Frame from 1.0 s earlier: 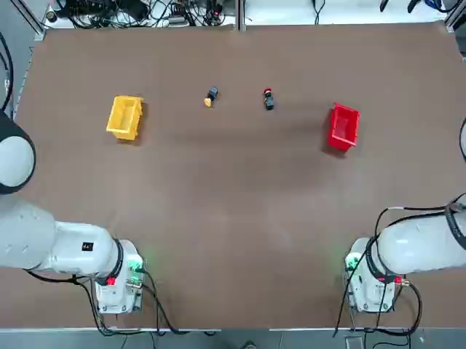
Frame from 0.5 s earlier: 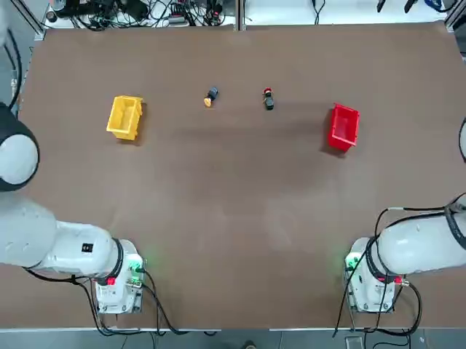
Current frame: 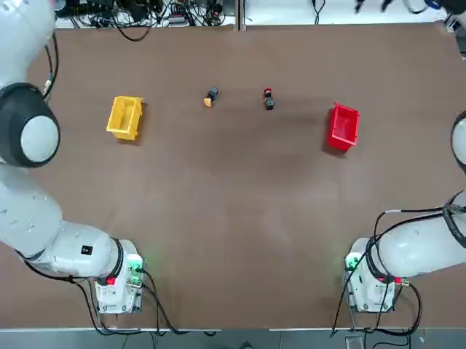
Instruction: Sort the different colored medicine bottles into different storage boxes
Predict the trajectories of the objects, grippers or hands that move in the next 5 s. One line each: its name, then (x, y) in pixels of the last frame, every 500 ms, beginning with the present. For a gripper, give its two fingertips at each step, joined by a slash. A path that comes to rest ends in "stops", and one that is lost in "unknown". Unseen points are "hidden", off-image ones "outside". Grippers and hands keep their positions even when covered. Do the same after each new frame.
dark bottle with yellow cap: (211, 97) (211, 97) (211, 97) (211, 97) (211, 97) (211, 95) (211, 95) (211, 96) (201, 93) (156, 78) (126, 90)
dark bottle with red cap: (269, 99) (269, 99) (269, 99) (269, 99) hidden hidden (343, 60) (347, 78) (352, 106) (345, 125) (343, 132)
left gripper: (133, 22)/(158, 23) (178, 57)/(201, 59) (189, 79)/(209, 80) (198, 92)/(215, 93) (204, 95)/(217, 96) (206, 94)/(217, 96) (207, 93)/(217, 95) (207, 93)/(216, 95) (197, 89)/(205, 91) (153, 73)/(162, 75) (123, 86)/(132, 87)
right gripper: (356, 13)/(382, 12) (304, 45)/(325, 41) (276, 76)/(290, 73) (263, 97)/(276, 95) (263, 103)/(275, 101) (266, 97)/(276, 95) (310, 75)/(320, 74) (342, 81)/(352, 80) (348, 104)/(358, 103) (345, 101)/(362, 101) (351, 71)/(372, 70)

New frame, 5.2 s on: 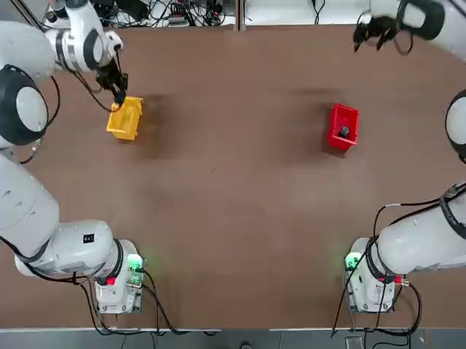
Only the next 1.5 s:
dark bottle with yellow cap: (118, 102) (123, 114) stops
left gripper: (115, 99)/(124, 100) (115, 103)/(129, 103) (98, 71)/(120, 71) (79, 33)/(103, 33)
right gripper: (355, 52)/(378, 50) (377, 18)/(403, 19) (385, 10)/(413, 12) (386, 10)/(415, 11)

